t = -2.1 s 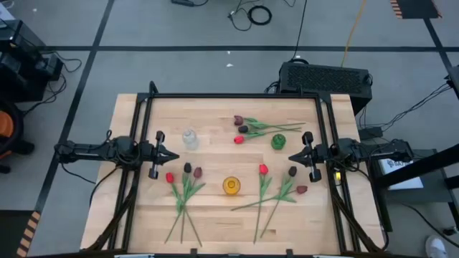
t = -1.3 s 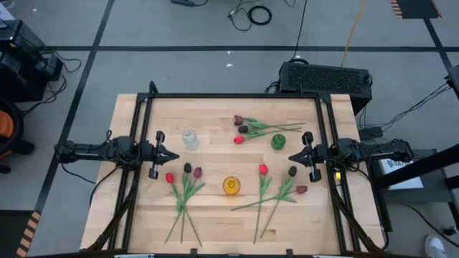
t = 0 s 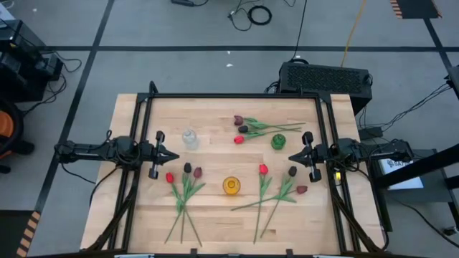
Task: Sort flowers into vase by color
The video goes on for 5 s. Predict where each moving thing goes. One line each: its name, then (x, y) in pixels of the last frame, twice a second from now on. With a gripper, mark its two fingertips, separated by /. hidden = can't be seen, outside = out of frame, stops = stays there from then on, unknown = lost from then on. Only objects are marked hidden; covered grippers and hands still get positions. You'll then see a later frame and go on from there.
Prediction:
robot's right gripper: (289, 158)/(289, 158) (289, 158)/(289, 158) (289, 158)/(289, 158) (289, 158)/(289, 158) (289, 158)/(289, 158) (289, 158)/(289, 158) (289, 158)/(289, 158) (289, 158)/(289, 158) (289, 158)/(289, 158) (304, 133)/(304, 133) (298, 123)/(298, 123)

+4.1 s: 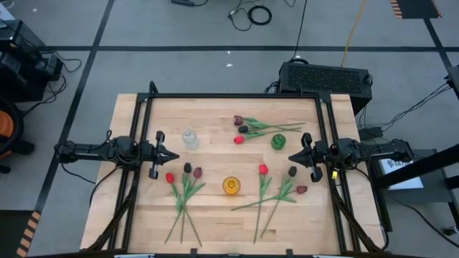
robot's left gripper: (179, 157)/(179, 158) (179, 156)/(179, 157) (179, 154)/(179, 155) (176, 135)/(176, 136) (180, 125)/(180, 126) (208, 136)/(208, 137) (205, 137)/(206, 137) (205, 134)/(205, 135) (205, 135)/(205, 136) (205, 139)/(205, 139) (205, 141)/(205, 141)
robot's right gripper: (289, 158)/(289, 158) (311, 127)/(311, 127) (292, 127)/(292, 127) (281, 136)/(281, 136) (276, 137)/(276, 137) (271, 140)/(271, 140) (260, 130)/(260, 130) (245, 120)/(245, 120) (249, 120)/(249, 120) (254, 124)/(255, 122) (247, 121)/(248, 117)

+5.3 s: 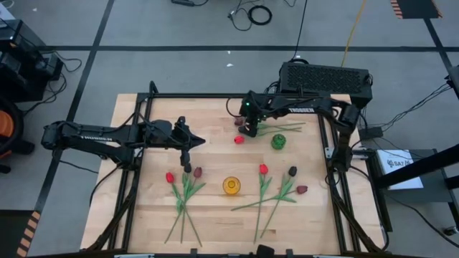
dark maroon tulip: (264, 123) (264, 123) (265, 123) (261, 120) (257, 117) (268, 102) (266, 100) (245, 117) (224, 133) stops
robot's left gripper: (205, 141)/(205, 141) (205, 140)/(205, 141) (205, 140)/(205, 141) (205, 140)/(205, 141) (205, 140)/(205, 141) (205, 140)/(205, 141) (212, 134)/(213, 135) (223, 135)/(223, 146) (229, 134)/(230, 147) (229, 133)/(230, 146) (229, 138)/(230, 140)
robot's right gripper: (245, 122)/(246, 118) (246, 119)/(248, 114) (245, 123)/(247, 118) (246, 122)/(246, 121) (241, 110)/(241, 110) (251, 80)/(251, 80) (264, 102)/(264, 102) (233, 120)/(233, 120) (216, 126)/(216, 126) (216, 123)/(216, 123) (216, 120)/(216, 120)

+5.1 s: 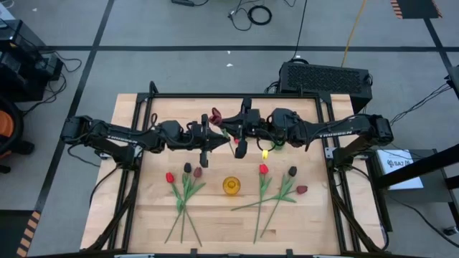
dark maroon tulip: (223, 130) (208, 127) (181, 117) (169, 111) (170, 109) (170, 107) (170, 116) (173, 122) stops
robot's left gripper: (230, 139)/(230, 140) (217, 135)/(217, 135) (187, 122)/(188, 122) (174, 111)/(174, 111) (175, 111)/(175, 111) (177, 116)/(178, 116) (178, 119)/(181, 123) (176, 130)/(178, 135) (178, 138)/(177, 143) (176, 141)/(174, 148) (181, 137)/(180, 145)
robot's right gripper: (215, 122)/(216, 121) (227, 130)/(229, 120) (241, 156)/(242, 145) (241, 161)/(242, 151) (241, 160)/(241, 150) (240, 158)/(240, 148) (239, 152)/(240, 142) (239, 152)/(240, 142) (240, 151)/(242, 141) (244, 144)/(247, 135) (252, 131)/(255, 123)

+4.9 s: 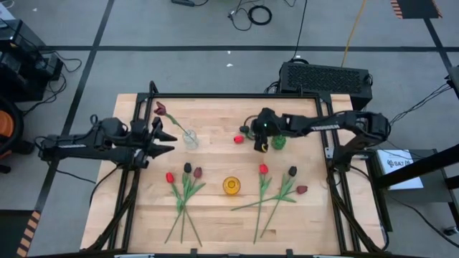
black tulip: (269, 132) (267, 130) (265, 129) (261, 123) (270, 99) (287, 106) (285, 124) (290, 124) (293, 119) stops
robot's left gripper: (178, 139)/(176, 147) (195, 136)/(195, 145) (199, 136)/(199, 145) (199, 135)/(199, 144) (196, 127)/(196, 136) (197, 136)/(196, 146) (205, 141)/(204, 150) (214, 142)/(214, 151) (222, 145)/(221, 154) (222, 146)/(222, 156) (222, 150)/(221, 159)
robot's right gripper: (251, 135)/(253, 126) (254, 131)/(256, 125) (254, 131)/(255, 128) (246, 116)/(246, 116) (263, 85)/(263, 85) (283, 99)/(283, 99) (278, 118)/(278, 118) (293, 113)/(293, 113) (292, 112)/(292, 112) (297, 107)/(297, 107) (297, 104)/(297, 104)

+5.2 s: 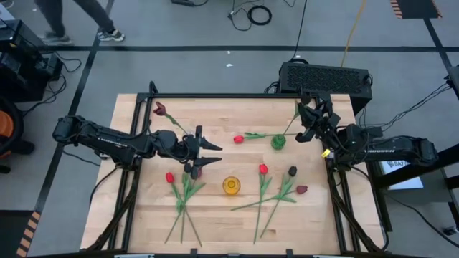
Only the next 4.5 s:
robot's left gripper: (222, 150)/(221, 159) (222, 150)/(221, 159) (222, 150)/(222, 159) (224, 151)/(223, 160) (224, 151)/(223, 160) (224, 150)/(224, 159) (225, 143)/(225, 152) (234, 143)/(234, 152) (247, 140)/(248, 147) (249, 131)/(251, 139)
robot's right gripper: (299, 104)/(299, 104) (306, 104)/(306, 104) (301, 106)/(302, 104) (293, 110)/(297, 105) (289, 113)/(295, 107) (287, 119)/(293, 113) (289, 125)/(293, 118) (294, 130)/(297, 124) (302, 131)/(305, 126) (302, 137)/(304, 132)

